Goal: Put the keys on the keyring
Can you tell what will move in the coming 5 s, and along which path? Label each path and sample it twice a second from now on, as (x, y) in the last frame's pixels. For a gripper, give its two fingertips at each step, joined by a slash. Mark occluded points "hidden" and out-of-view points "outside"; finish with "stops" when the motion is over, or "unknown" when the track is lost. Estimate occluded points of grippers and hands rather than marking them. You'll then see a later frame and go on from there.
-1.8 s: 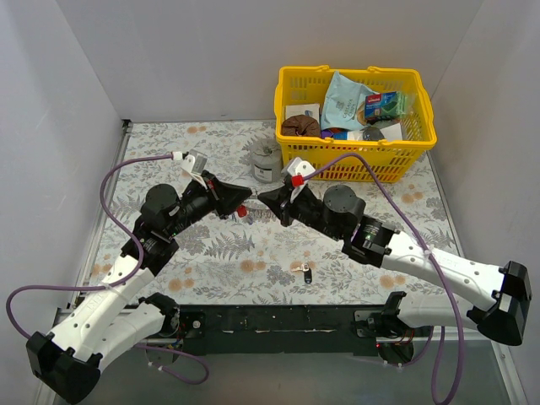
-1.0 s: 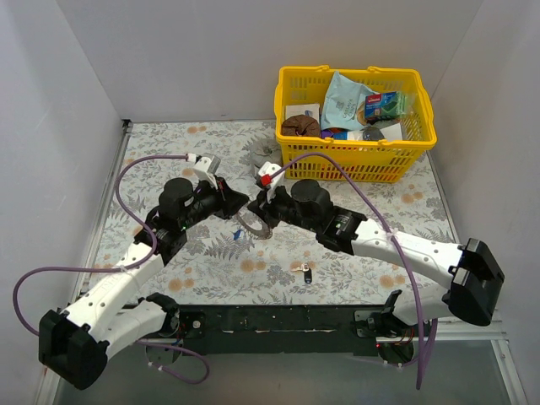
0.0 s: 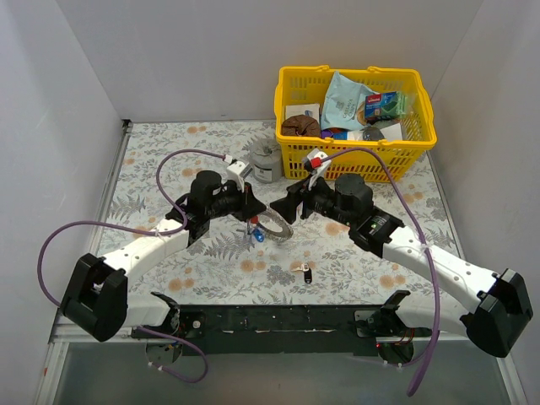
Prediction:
large metal keyring: (273, 224) (273, 230) (272, 236) (259, 245) (261, 246) (261, 250) (258, 250) (262, 248) (268, 246) (272, 245) (275, 254)
key with blue tag: (257, 236) (262, 237) (267, 238) (252, 254) (264, 259) (263, 264) hidden hidden (278, 256) hidden (279, 266)
key with red tag: (252, 222) (250, 229) (248, 236) hidden hidden hidden hidden hidden (276, 228) (274, 228) (270, 237)
robot's left gripper: (265, 206)/(266, 207) (257, 229)/(258, 230) (255, 225)/(257, 226) (253, 224)/(254, 226) (257, 228)/(257, 230) (259, 229)/(259, 231) (258, 228)/(259, 230) (239, 195)/(256, 227) (246, 203)/(255, 231) (254, 214)/(252, 233) (269, 220)/(266, 233)
robot's right gripper: (270, 203)/(286, 189) (270, 212)/(285, 198) (265, 224)/(274, 208) (260, 228)/(264, 214) (258, 232)/(258, 222) (258, 233)/(258, 228) (259, 229)/(259, 229) (259, 228)/(259, 228) (266, 226)/(266, 226) (276, 223)/(276, 223) (274, 229)/(274, 229)

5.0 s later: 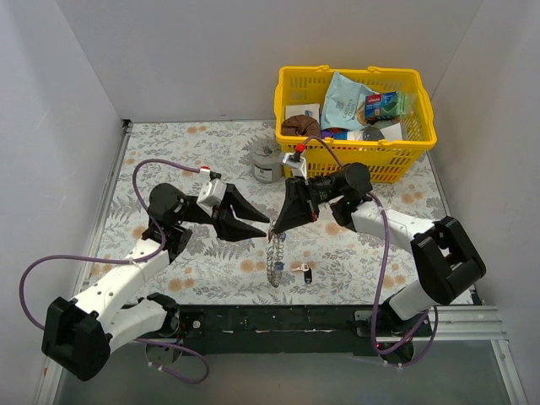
large metal keyring: (275, 255) (277, 252) (286, 246) (288, 241) (285, 237) (266, 229) (270, 232) stops
key with blue tag: (279, 266) (274, 263) hidden hidden hidden (266, 222) (276, 234) hidden hidden (273, 245) (268, 245)
key with red tag: (270, 237) (266, 238) (264, 235) (262, 232) (262, 227) hidden hidden hidden hidden (269, 211) (269, 212)
robot's left gripper: (269, 220)/(267, 232) (270, 217)/(269, 229) (270, 215)/(269, 231) (270, 212)/(269, 227) (272, 206)/(271, 214) (275, 204)/(275, 212) (276, 206)/(276, 209) (277, 201)/(277, 203) (274, 196)/(275, 198) (277, 203)/(277, 204) (276, 202)/(276, 204)
robot's right gripper: (274, 229)/(274, 229) (276, 229)/(276, 229) (279, 223)/(279, 223) (279, 211)/(279, 211) (277, 208)/(277, 208) (277, 207)/(277, 207) (278, 208)/(278, 208) (279, 211)/(278, 204) (279, 211)/(280, 191) (275, 204)/(277, 191) (275, 205)/(275, 202)

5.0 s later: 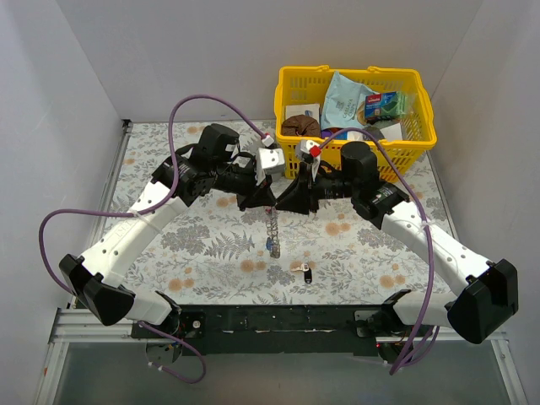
large metal keyring: (273, 230) (269, 226) (266, 223) (264, 218) (269, 216) (268, 217) (273, 208) (278, 207) (279, 216) (276, 217) (278, 213)
key with blue tag: (268, 245) hidden (277, 237) (265, 227) (269, 229) (273, 234) (276, 229) hidden (282, 225) (284, 235) hidden
key with red tag: (269, 212) hidden hidden hidden hidden hidden hidden (255, 193) hidden hidden hidden
robot's left gripper: (276, 202)/(276, 204) (277, 191)/(281, 203) (256, 175)/(261, 195) (264, 183)/(265, 197) (277, 191)/(278, 197) (278, 191)/(278, 193) (279, 177)/(279, 178) (278, 184)/(278, 186) (277, 191)/(277, 193) (278, 189)/(278, 191) (276, 175)/(279, 192)
robot's right gripper: (275, 205)/(276, 201) (275, 203)/(275, 203) (276, 200)/(276, 200) (277, 193)/(277, 193) (277, 193)/(277, 193) (277, 193)/(277, 193) (277, 197)/(281, 178) (277, 192)/(282, 173) (276, 191)/(277, 186) stops

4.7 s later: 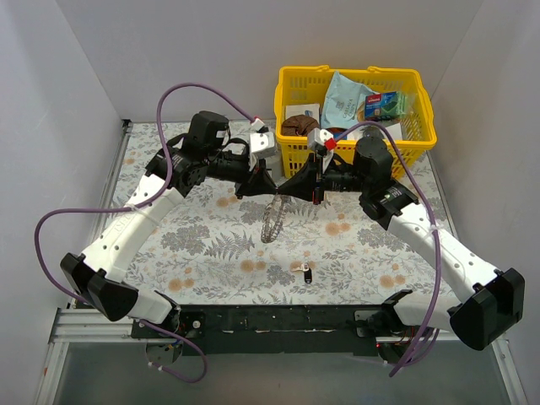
large metal keyring: (274, 216) (281, 212) (288, 207) (287, 206) (286, 206) (286, 203) (278, 202) (269, 203) (262, 211) (259, 219) (260, 225)
key with blue tag: hidden hidden hidden (294, 227) (296, 224) (282, 219) (278, 220) (274, 222) (265, 228) (253, 238) (256, 242)
key with red tag: hidden hidden (283, 185) (284, 187) hidden hidden hidden hidden hidden (257, 200) hidden
robot's left gripper: (277, 190)/(278, 192) (263, 160)/(271, 182) (261, 167)/(262, 182) (279, 174)/(278, 185) (285, 171)/(284, 178) (287, 176)/(287, 178) (284, 173)/(284, 175) (264, 181)/(265, 184) (257, 185)/(257, 187) (261, 204)/(262, 206) (255, 206)/(256, 207)
robot's right gripper: (277, 190)/(277, 190) (277, 188)/(277, 188) (289, 178)/(289, 178) (290, 174)/(290, 174) (290, 176)/(290, 176) (290, 175)/(290, 175) (290, 189)/(297, 164) (293, 196)/(304, 171) (291, 200)/(303, 177) (294, 219)/(310, 207) (305, 247)/(327, 242)

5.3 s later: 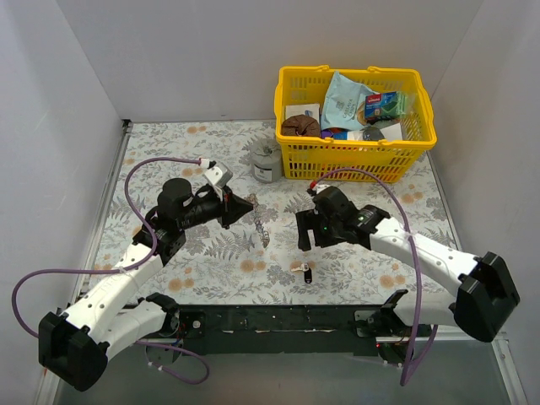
large metal keyring: (259, 221) (260, 223) (259, 225) (259, 226) (257, 229) (255, 230) (255, 232) stops
key with black tag: (305, 273) (305, 273) (305, 273) (305, 273) (305, 270) (305, 260) (296, 244) (290, 234) (281, 233) (268, 229) (260, 226)
robot's left gripper: (253, 205)/(254, 206) (251, 207)/(252, 208) (251, 207)/(252, 208) (251, 207)/(252, 208) (250, 209)/(252, 210) (249, 211)/(250, 212) (248, 213)/(249, 214) (250, 216)/(251, 218) stops
robot's right gripper: (299, 246)/(323, 240) (297, 252)/(318, 245) (299, 260)/(311, 256) (300, 267)/(308, 265) (305, 267)/(305, 267) (305, 256)/(305, 256) (293, 229)/(293, 229) (294, 226)/(294, 226) (282, 230)/(282, 230) (266, 223)/(266, 223) (260, 220)/(260, 220)

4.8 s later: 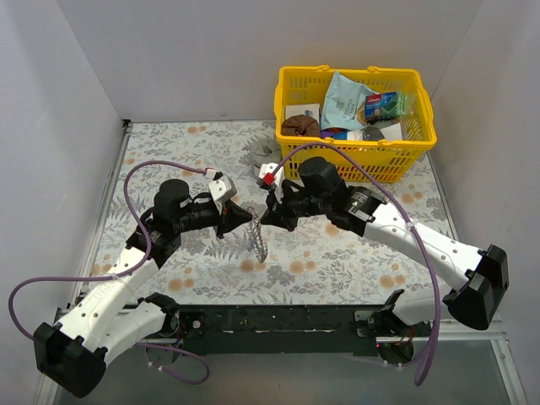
key with blue tag: hidden hidden hidden (258, 246) (253, 245) (249, 246) (253, 246) (258, 252) (260, 257) (264, 255) (265, 250)
robot's left gripper: (252, 216)/(253, 217) (252, 216)/(253, 218) (251, 216)/(252, 218) (251, 216)/(252, 218) (250, 215)/(251, 217) (251, 214)/(252, 216) (253, 216)/(253, 218) (255, 222)/(255, 224) (255, 223)/(256, 225) (255, 220)/(256, 228) (260, 210)/(261, 222)
robot's right gripper: (260, 221)/(260, 221) (259, 219)/(259, 219) (255, 217)/(255, 217) (256, 214)/(256, 214) (259, 212)/(259, 212) (261, 215)/(263, 208) (266, 220)/(273, 195) (259, 226)/(259, 211) (257, 223)/(256, 219) (256, 222)/(256, 222) (261, 218)/(261, 218)

